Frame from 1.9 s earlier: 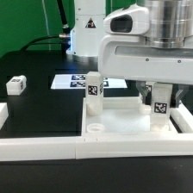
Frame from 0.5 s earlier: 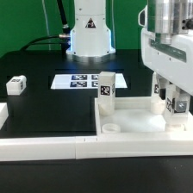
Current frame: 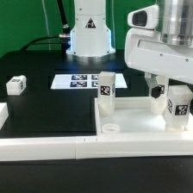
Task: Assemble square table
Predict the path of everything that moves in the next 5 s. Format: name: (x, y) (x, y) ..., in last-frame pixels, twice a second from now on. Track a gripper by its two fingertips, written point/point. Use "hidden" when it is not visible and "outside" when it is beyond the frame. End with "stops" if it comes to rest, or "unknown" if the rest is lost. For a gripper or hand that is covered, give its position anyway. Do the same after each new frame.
white table leg: (179, 108) (179, 108) (177, 108) (177, 108) (178, 108) (178, 109) (179, 109) (179, 109) (175, 108) (175, 108) (176, 108)
gripper: (159, 98)/(191, 109) (159, 99)/outside (170, 100)/(188, 103) (172, 100)/(187, 104) (184, 101)/(191, 107) (180, 98)/outside (169, 97)/outside (156, 104)/outside (163, 104)/(188, 104) (168, 103)/(186, 105) (167, 101)/(178, 106)

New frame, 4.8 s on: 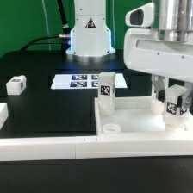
gripper: (166, 101)/(181, 106) (172, 99)/(178, 104) (167, 94)/outside (161, 96)/outside (168, 99)/outside (173, 100)/(190, 104) (174, 101)/(183, 105) (183, 100)/(188, 107) (181, 99)/(190, 109) (181, 99)/(189, 109) (168, 101)/outside

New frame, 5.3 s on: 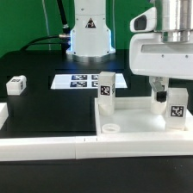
white table leg: (176, 109) (176, 109) (177, 110) (177, 110) (177, 110) (177, 110) (177, 110) (177, 110) (173, 110) (171, 110) (176, 110)
gripper: (163, 102)/outside (153, 104)/outside (164, 104)/(181, 106) (165, 102)/(174, 107) (173, 102)/(173, 107) (166, 100)/(187, 109) (162, 100)/outside (168, 102)/(191, 106) (169, 102)/(181, 106) (179, 103)/(180, 108) (185, 102)/(183, 110)

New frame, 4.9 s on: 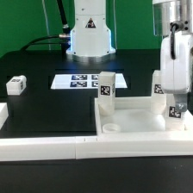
gripper: (185, 103)/(183, 108) (173, 102)/(191, 110) (167, 102)/outside (170, 104)/outside (167, 105)/(180, 109) (175, 103)/(175, 109) (173, 103)/(170, 108) (175, 101)/(169, 112) (167, 83)/(164, 91) (165, 84)/(163, 93) (134, 71)/(145, 75)

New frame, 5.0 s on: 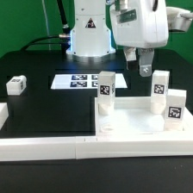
gripper: (134, 71)/(145, 75) (128, 73)/(150, 76) (79, 70)/(108, 70) (61, 67)/(92, 66) (50, 70)/(79, 69) (15, 76)/(42, 74) (10, 80)/(37, 77) outside/(24, 78) (2, 84)/(27, 82) (6, 83)/(29, 83) (12, 83)/(22, 83)

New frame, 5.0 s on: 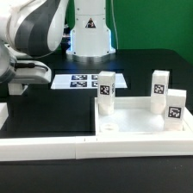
white table leg: (18, 85) (18, 85) (22, 54) (20, 54) (46, 45) (72, 51) (88, 56) (98, 73) (111, 94) (112, 100) (110, 106)
gripper: (12, 83)/(22, 83) (12, 83)/(23, 83) (15, 52)/(28, 51) (14, 53)/(27, 52) (38, 43)/(53, 43) (39, 47)/(55, 48) (82, 49)/(99, 49) (81, 52)/(99, 53) (104, 87)/(121, 89) (105, 94)/(122, 96) (104, 99)/(120, 101)

